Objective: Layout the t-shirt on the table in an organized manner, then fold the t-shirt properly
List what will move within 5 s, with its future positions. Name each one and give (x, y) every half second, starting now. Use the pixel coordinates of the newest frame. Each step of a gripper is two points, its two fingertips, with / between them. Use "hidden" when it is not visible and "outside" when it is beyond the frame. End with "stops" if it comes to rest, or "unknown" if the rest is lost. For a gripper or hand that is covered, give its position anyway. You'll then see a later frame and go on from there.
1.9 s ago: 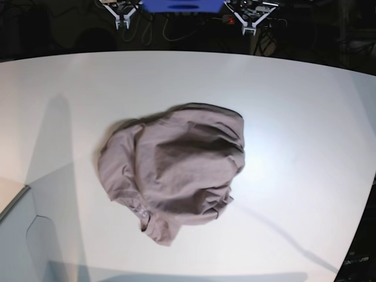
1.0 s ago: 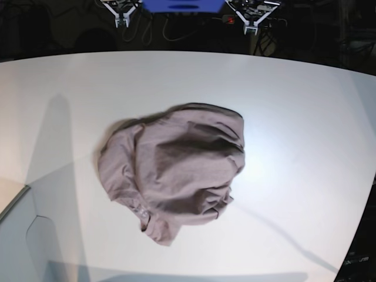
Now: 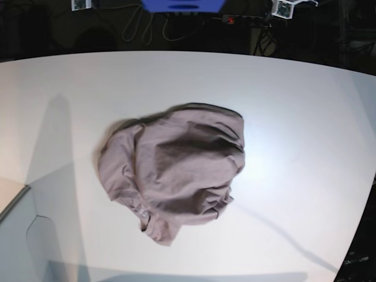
mauve t-shirt: (173, 167) (173, 167) (173, 167) (177, 166) (228, 136) (229, 135) (228, 136) (220, 144) (186, 141) (157, 137) (157, 140)
robot's left gripper: (268, 16)/(268, 16) (277, 91)/(257, 89) (246, 119)/(230, 122) (242, 120)/(241, 120) (314, 114)/(313, 114) (313, 103)/(311, 104) (311, 102)/(310, 102) (315, 114)/(309, 116) (307, 121)/(277, 132) (251, 97)/(220, 100) (225, 99)/(224, 99)
robot's right gripper: (96, 5)/(95, 5) (81, 66)/(75, 66) (86, 66)/(70, 66) (86, 72)/(70, 72) (138, 93)/(119, 96) (188, 96)/(167, 102) (176, 100)/(168, 102) (134, 143)/(132, 143) (77, 165)/(76, 165) (64, 160)/(64, 160) (65, 157)/(64, 157)

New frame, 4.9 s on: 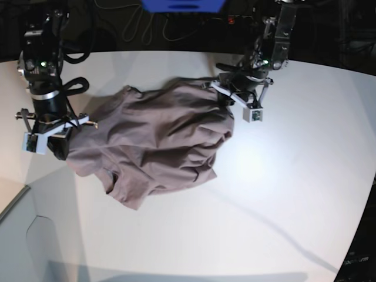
mauve t-shirt: (153, 139) (173, 147) (184, 146) (194, 146) (204, 145) (204, 145) (207, 144) (217, 138) (218, 138) (220, 139) (214, 139)
robot's left gripper: (226, 99)/(223, 99) (270, 153)/(269, 154) (285, 204)/(284, 204) (267, 219)/(249, 222) (311, 140)/(287, 149) (299, 118)/(278, 128) (290, 128)/(282, 133) (316, 135)/(315, 135) (315, 125)/(314, 126) (320, 128)/(318, 129) (338, 152)/(336, 152)
robot's right gripper: (64, 158)/(64, 158) (59, 172)/(58, 172) (72, 182)/(71, 182) (152, 129)/(151, 129) (168, 115)/(153, 119) (168, 106)/(153, 110) (168, 104)/(153, 107) (212, 75)/(194, 82) (201, 88)/(184, 93) (182, 90)/(180, 91) (116, 146)/(114, 146)

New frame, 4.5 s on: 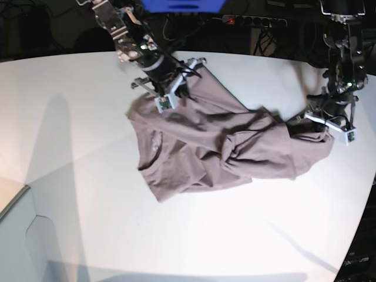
mauve t-shirt: (220, 139) (214, 139) (208, 139) (203, 137) (203, 137) (203, 136) (203, 136) (203, 136) (203, 136) (208, 145) (194, 156)
robot's left gripper: (320, 128)/(318, 129) (338, 152)/(336, 152) (341, 158)/(339, 158) (316, 96)/(304, 99) (321, 157)/(308, 162) (281, 157)/(262, 167) (271, 157)/(252, 167) (269, 156)/(251, 166) (261, 166)/(261, 166) (287, 203)/(286, 203) (346, 269)/(346, 270)
robot's right gripper: (182, 90)/(180, 91) (116, 146)/(114, 146) (69, 175)/(68, 175) (73, 164)/(72, 164) (75, 162)/(73, 162) (76, 155)/(74, 155) (76, 156)/(74, 156) (75, 156)/(74, 156) (75, 157)/(74, 156) (70, 170)/(68, 170) (56, 230)/(54, 229)

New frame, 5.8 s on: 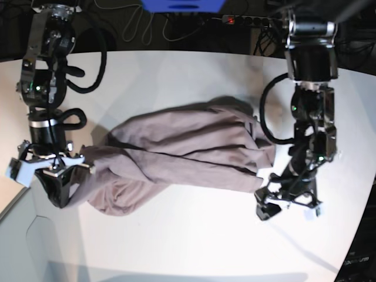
mauve t-shirt: (177, 157) (177, 156) (178, 155) (178, 155) (178, 155) (182, 158) (202, 182) (214, 218) (211, 221) (203, 212) (193, 204)
robot's left gripper: (285, 204)/(264, 216) (270, 180)/(251, 193) (267, 176)/(249, 190) (260, 177)/(242, 192) (253, 191)/(251, 193) (258, 204)/(257, 204) (316, 277)/(316, 277) outside outside outside (326, 270)/outside
robot's right gripper: (61, 205)/(60, 205) (65, 196)/(64, 195) (66, 194)/(64, 193) (66, 189)/(65, 189) (67, 189)/(65, 189) (66, 189)/(64, 189) (54, 225)/(52, 224) (33, 273)/(31, 272) outside/(61, 281) outside (72, 262)/(58, 255)

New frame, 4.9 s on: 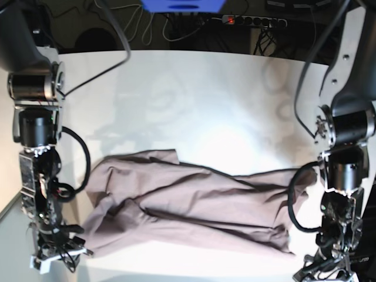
mauve t-shirt: (193, 203) (191, 206) (191, 206) (191, 206) (191, 206) (191, 206) (191, 204) (189, 193) (193, 183) (193, 181) (193, 180)
robot's left gripper: (324, 272)/outside (325, 216)/(304, 231) (329, 169)/(310, 183) (321, 170)/(299, 179) (311, 172)/(310, 172) (312, 168)/(311, 168) (312, 168)/(311, 168) (306, 159)/(305, 160) (317, 141)/(316, 142) (328, 131)/(313, 141) (335, 106)/(320, 117)
robot's right gripper: (75, 266)/(64, 261) (78, 227)/(63, 221) (95, 169)/(80, 165) (107, 151)/(92, 147) (152, 157)/(136, 156) (171, 158)/(156, 161) (159, 159)/(159, 159) (125, 128)/(124, 128) (77, 128)/(76, 127) (136, 106)/(123, 107) (137, 102)/(124, 104)

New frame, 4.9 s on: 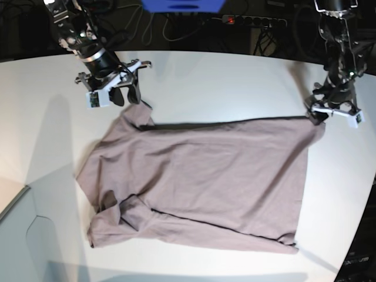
mauve t-shirt: (193, 180) (193, 180) (193, 180) (193, 182) (193, 183) (197, 196) (208, 184) (217, 174) (220, 170) stops
robot's left gripper: (332, 109)/(316, 121) (332, 120)/(318, 133) (315, 131)/(314, 132) (318, 148)/(317, 149) (324, 153)/(323, 154) (352, 193)/(351, 194) (358, 186)/(357, 187) (375, 182)/(374, 182) outside outside outside
robot's right gripper: (137, 102)/(124, 104) (138, 97)/(124, 99) (145, 105)/(129, 107) (137, 113)/(118, 114) (149, 113)/(147, 113) (94, 155)/(92, 155) (132, 162)/(130, 163) (177, 136)/(154, 146) (171, 109)/(150, 117) (172, 129)/(151, 136) (137, 134)/(135, 135)

